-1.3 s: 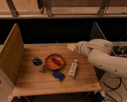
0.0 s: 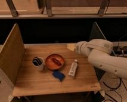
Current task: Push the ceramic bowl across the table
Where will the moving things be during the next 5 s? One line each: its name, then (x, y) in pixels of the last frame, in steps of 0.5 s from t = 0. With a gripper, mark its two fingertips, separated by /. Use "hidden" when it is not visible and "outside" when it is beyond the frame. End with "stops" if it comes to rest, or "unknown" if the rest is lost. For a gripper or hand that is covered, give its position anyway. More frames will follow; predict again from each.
robot's right gripper: (68, 46)/(80, 45) (68, 46)/(80, 45) (65, 51)/(77, 48) (60, 63)/(70, 58) (59, 67)/(69, 61) (57, 72)/(66, 67) (53, 75)/(62, 69) (54, 71)/(63, 67) (55, 69)/(63, 65) (55, 70)/(63, 65) (56, 73)/(65, 68)

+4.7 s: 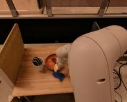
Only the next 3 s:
orange ceramic bowl: (55, 62) (55, 62) (54, 61) (52, 59) (51, 58) stops
dark red sausage-shaped item: (57, 62) (57, 62) (55, 61) (54, 59) (52, 59) stops
robot's right gripper: (55, 71)/(64, 66) (56, 74)/(65, 69) (54, 70)/(62, 66) (53, 67)/(60, 62) (52, 66)/(59, 61) (51, 62)/(58, 57) (54, 57)/(62, 51)

